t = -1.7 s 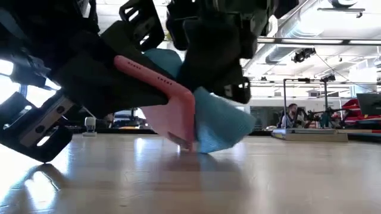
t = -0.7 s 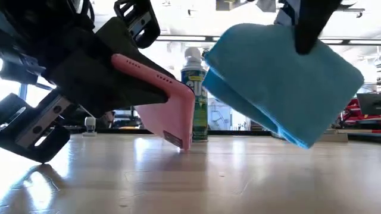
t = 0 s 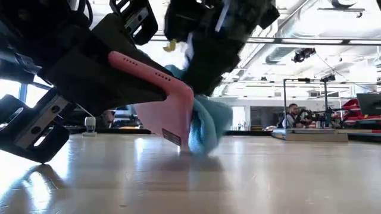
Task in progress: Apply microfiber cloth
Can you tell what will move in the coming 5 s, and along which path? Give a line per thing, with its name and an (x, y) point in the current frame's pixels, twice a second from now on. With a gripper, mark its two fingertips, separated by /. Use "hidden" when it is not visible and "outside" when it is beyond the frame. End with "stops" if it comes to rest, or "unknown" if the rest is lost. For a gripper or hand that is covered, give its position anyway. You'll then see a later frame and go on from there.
phone in pink case: (155, 101) (154, 102) (153, 99) (164, 97) (162, 94) (162, 95) (178, 89) (180, 85) (179, 83) (180, 58) (177, 65)
blue microfiber cloth: (192, 107) (168, 117) (194, 102) (178, 74) (167, 68) (170, 86) (205, 73) (202, 70) (192, 67) (217, 62) (199, 45)
left gripper: (166, 96)/(174, 77) (167, 97)/(175, 77) (164, 92)/(173, 72) (180, 93)/(188, 73) (179, 93)/(188, 71) (182, 91)/(190, 69) (196, 97)/(202, 78) (199, 99)/(204, 82) (199, 99)/(205, 82) (199, 61)/(205, 36) (188, 71)/(194, 43)
right gripper: (183, 96)/(188, 98) (172, 110)/(176, 112) (190, 94)/(193, 98) (174, 71)/(177, 76) (160, 58)/(163, 64) (170, 80)/(173, 86) (201, 65)/(204, 71) (201, 63)/(204, 68) (186, 70)/(189, 75) (229, 56)/(231, 61) (201, 33)/(204, 38)

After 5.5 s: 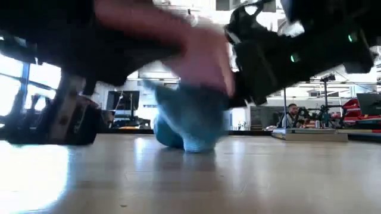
phone in pink case: (170, 48) (171, 59) (175, 64) (166, 71) (173, 81) (180, 55) (177, 58) (173, 70) (169, 84) (183, 53) (191, 71)
blue microfiber cloth: (189, 113) (240, 90) (261, 84) (229, 74) (215, 83) (225, 102) (263, 87) (232, 76) (199, 83) (256, 93) (279, 49)
left gripper: (182, 51)/(188, 25) (186, 66)/(193, 37) (192, 74)/(199, 44) (183, 86)/(192, 58) (192, 99)/(200, 76) (201, 64)/(208, 42) (200, 67)/(207, 42) (195, 86)/(203, 61) (190, 102)/(200, 79) (206, 60)/(211, 35) (222, 55)/(221, 39)
right gripper: (199, 100)/(202, 104) (254, 80)/(256, 78) (270, 71)/(272, 65) (209, 54)/(212, 55) (196, 71)/(199, 76) (237, 83)/(239, 87) (267, 46)/(271, 43) (221, 45)/(225, 46) (179, 65)/(182, 70) (253, 78)/(256, 76) (281, 23)/(285, 19)

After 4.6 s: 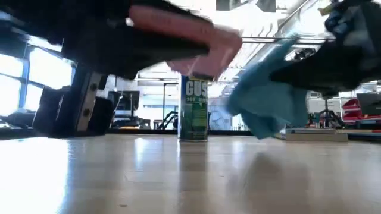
phone in pink case: (187, 45) (192, 77) (185, 39) (183, 3) (188, 0) (190, 0) (193, 0) hidden (190, 0) (167, 1) (163, 26)
blue microfiber cloth: (269, 92) (281, 39) (286, 130) (247, 125) (247, 125) (247, 125) (247, 125) (247, 125) (247, 125) (247, 125) (244, 136)
left gripper: (210, 50)/(213, 25) (225, 56)/(223, 43) (213, 0)/(210, 0) outside outside outside outside outside outside (166, 0)/(164, 0) (169, 39)/(167, 28)
right gripper: (269, 77)/(273, 74) (284, 9)/(288, 5) (287, 122)/(291, 118) (235, 45)/(244, 31) (192, 19)/(193, 7) outside outside outside outside (222, 74)/(218, 65) (232, 127)/(235, 126)

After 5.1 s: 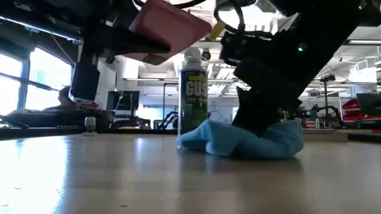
phone in pink case: (164, 33) (165, 51) (171, 39) (177, 21) (182, 18) (177, 9) (172, 0) (176, 7) (180, 15) (188, 13) (190, 23)
blue microfiber cloth: (243, 139) (241, 37) (202, 17) (208, 0) (220, 0) (239, 12) (257, 24) (242, 15) (226, 6) (219, 0) (212, 0)
left gripper: (170, 49)/(167, 34) (173, 67)/(170, 52) (183, 57)/(181, 43) (188, 37)/(184, 23) (190, 35)/(187, 21) (188, 18)/(184, 10) (185, 0)/(182, 0) (192, 6)/(188, 1) (199, 12)/(194, 3) (203, 16)/(197, 6) (201, 34)/(196, 22)
right gripper: (235, 140)/(239, 141) (219, 18)/(223, 14) (182, 0)/(186, 0) outside outside outside (244, 5)/(248, 1) outside outside outside outside

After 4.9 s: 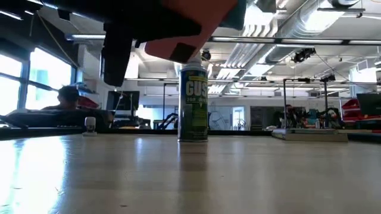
phone in pink case: (190, 20) (190, 36) (177, 54) (166, 46) (156, 14) (158, 6) (160, 13) (162, 23) (166, 31) (170, 37) (173, 42)
blue microfiber cloth: (215, 0) (199, 0) (222, 0) (234, 1) (208, 7) (229, 4) (223, 6) (209, 8) (203, 8) (202, 7) (201, 4)
left gripper: (201, 30)/(196, 17) (198, 52)/(193, 39) (184, 61)/(179, 52) (185, 41)/(180, 33) (183, 19)/(180, 5) (189, 13)/(185, 1) (190, 20)/(187, 7) (190, 29)/(188, 17) (192, 32)/(189, 20) (194, 31)/(189, 20) (195, 31)/(190, 21)
right gripper: outside outside outside outside (196, 0)/(201, 0) outside outside (189, 3)/(194, 0) (188, 3)/(193, 0) (186, 2)/(191, 0) (185, 1)/(189, 0)

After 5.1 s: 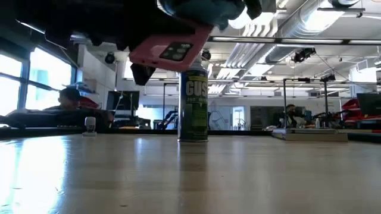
phone in pink case: (173, 42) (172, 32) (178, 25) (180, 38) (182, 56) (175, 49) (176, 32) (170, 26) (151, 48) (149, 95) (162, 109)
blue microfiber cloth: (201, 3) (222, 1) (229, 2) (212, 5) (197, 20) (205, 21) (223, 9) (228, 3) (255, 23) (281, 66) (331, 98)
left gripper: (195, 32)/(189, 21) (193, 23)/(187, 14) (198, 15)/(192, 6) (198, 25)/(192, 18) (196, 49)/(190, 41) (191, 46)/(185, 39) (191, 30)/(185, 22) (185, 21)/(180, 14) (162, 54)/(158, 45) (155, 109)/(154, 96) (168, 121)/(168, 109)
right gripper: (185, 0)/(189, 0) outside outside (197, 2)/(201, 2) (180, 11)/(185, 8) (188, 8)/(193, 6) (204, 0)/(208, 0) outside (260, 23)/(264, 20) (272, 55)/(277, 51) (324, 91)/(329, 88)

